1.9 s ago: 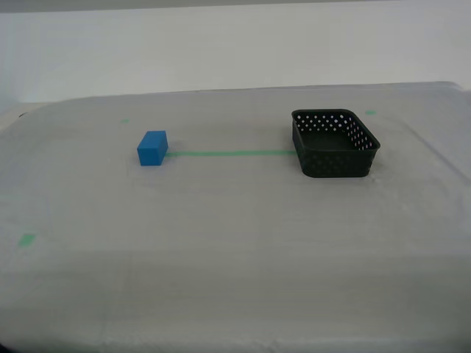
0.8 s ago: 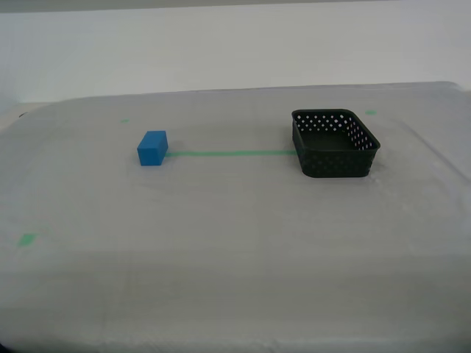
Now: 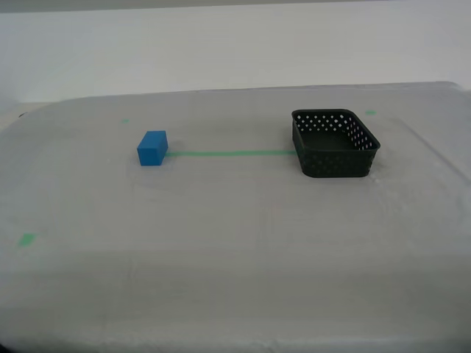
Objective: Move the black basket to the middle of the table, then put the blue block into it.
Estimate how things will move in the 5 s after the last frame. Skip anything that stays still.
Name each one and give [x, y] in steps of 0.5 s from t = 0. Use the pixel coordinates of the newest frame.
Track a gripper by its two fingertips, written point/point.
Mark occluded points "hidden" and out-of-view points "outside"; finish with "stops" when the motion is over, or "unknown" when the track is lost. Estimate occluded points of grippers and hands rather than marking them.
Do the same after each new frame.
right gripper: outside outside outside [461, 4]/[465, 4] [459, 2]/[464, 3] [461, 3]/[465, 3] [456, 3]/[470, 4] [441, 2]/[470, 4] [425, 2]/[470, 5] [408, 9]/[461, 12] [388, 26]/[440, 28]

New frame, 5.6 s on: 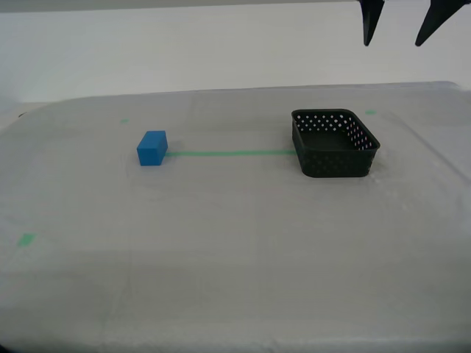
right gripper: [366, 45]/[417, 46] [350, 84]/[395, 83] [340, 112]/[382, 111] [342, 131]/[382, 129] [342, 136]/[380, 134] [341, 140]/[379, 140] [342, 143]/[377, 143] [347, 143]/[373, 143] [354, 143]/[364, 143] [356, 140]/[361, 140] [352, 138]/[357, 138]

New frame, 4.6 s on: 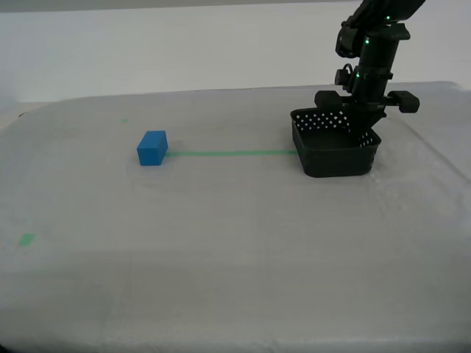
black perforated basket: [335, 142] [330, 143] [313, 121] [288, 112] [263, 103] [255, 94] [261, 108] [260, 128] [259, 135] [259, 139] [261, 143]
right gripper: [356, 139]/[361, 139] [351, 138]/[356, 138] [338, 117]/[342, 117] [317, 109]/[321, 109] [295, 100]/[300, 101] [290, 91]/[295, 92] [295, 102]/[299, 103] [290, 121]/[295, 121] [287, 129]/[291, 129] [287, 133]/[291, 133] [287, 134]/[294, 134]

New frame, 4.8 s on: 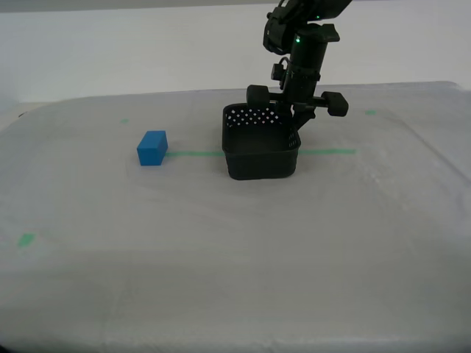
right gripper: [289, 134]/[294, 134] [283, 135]/[296, 135] [275, 134]/[300, 135] [268, 133]/[303, 135] [284, 106]/[325, 106] [305, 73]/[350, 71] [336, 50]/[386, 45] [390, 60]/[444, 56] [404, 67]/[457, 65] stops

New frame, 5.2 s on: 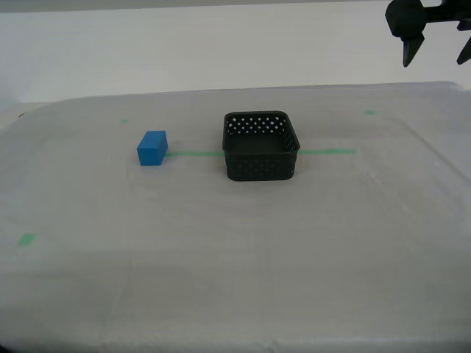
left gripper: outside outside outside outside outside outside [81, 4]/[102, 3] [74, 11]/[119, 9] [79, 23]/[130, 20] [94, 42]/[145, 38] [97, 50]/[147, 45]

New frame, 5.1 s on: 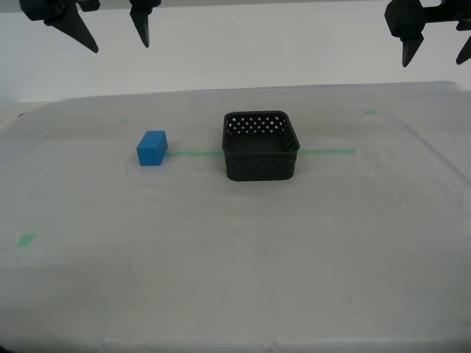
left gripper: [97, 51]/[147, 46] [115, 92]/[162, 88] [129, 122]/[173, 120] [131, 123]/[173, 120] [133, 129]/[174, 126] [138, 143]/[178, 139] [139, 151]/[178, 148] [140, 151]/[174, 149] [141, 150]/[168, 149] [143, 149]/[163, 149] [141, 148]/[162, 148]

